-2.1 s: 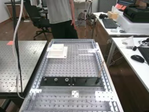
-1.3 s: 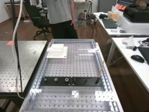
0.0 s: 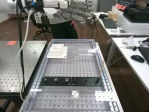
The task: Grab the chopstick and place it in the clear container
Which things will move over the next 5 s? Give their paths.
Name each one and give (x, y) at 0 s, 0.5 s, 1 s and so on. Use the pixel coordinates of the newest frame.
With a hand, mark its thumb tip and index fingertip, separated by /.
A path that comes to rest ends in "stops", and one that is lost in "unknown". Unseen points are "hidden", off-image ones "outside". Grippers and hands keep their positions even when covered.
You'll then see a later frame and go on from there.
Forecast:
five-fingered robot hand: (79, 16)/(93, 9) (81, 29)/(98, 27) (81, 47)/(100, 51) (87, 56)/(102, 64) (94, 62)/(107, 68) (98, 63)/(107, 67) (100, 64)/(107, 66) (101, 65)/(109, 68) (101, 64)/(105, 65) stops
human hand in black glove on the left: outside (71, 3)/(72, 7) (73, 8)/(74, 13) (78, 12)/(79, 16) (82, 14)/(83, 18) (82, 14)/(83, 19) (82, 14)/(83, 19) (82, 14)/(84, 19) (82, 14)/(82, 19) stops

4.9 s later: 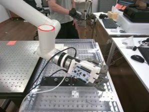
wooden chopstick: (101, 70) (101, 70) (101, 71) (101, 70) (103, 67) hidden hidden hidden hidden hidden hidden
five-fingered robot hand: (101, 64)/(105, 65) (101, 64)/(105, 66) (101, 65)/(104, 66) (100, 65)/(103, 66) (104, 59)/(108, 61) (112, 45)/(118, 48) (109, 23)/(114, 26) (95, 22)/(99, 23) (87, 26)/(91, 27) (87, 32)/(90, 33) (88, 36)/(91, 37)
human hand in black glove on the left: (82, 14)/(82, 18) (82, 15)/(82, 19) (82, 15)/(83, 19) (83, 15)/(83, 18) (84, 10)/(85, 14) (85, 3)/(84, 7) (81, 0)/(80, 3) (78, 0)/(77, 2) (78, 1)/(77, 4) (79, 2)/(78, 6) (80, 3)/(78, 7)

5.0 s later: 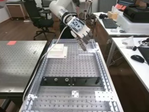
five-fingered robot hand: (88, 36)/(91, 37) (88, 39)/(92, 40) (89, 42)/(92, 43) (89, 45)/(93, 47) (90, 45)/(95, 47) (90, 40)/(96, 42) (90, 28)/(98, 30) (94, 23)/(104, 25) (97, 19)/(108, 19) (100, 16)/(110, 12) (105, 18)/(116, 14)

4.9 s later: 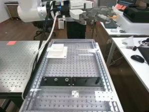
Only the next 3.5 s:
five-fingered robot hand: (105, 18)/(116, 14) (105, 19)/(117, 14) (106, 19)/(118, 13) (106, 18)/(118, 11) (106, 16)/(118, 9) (105, 16)/(118, 8) (105, 15)/(117, 7) (104, 15)/(116, 7)
bare human hand on the right: outside outside (104, 22)/(109, 24) outside outside outside outside (87, 25)/(87, 29)

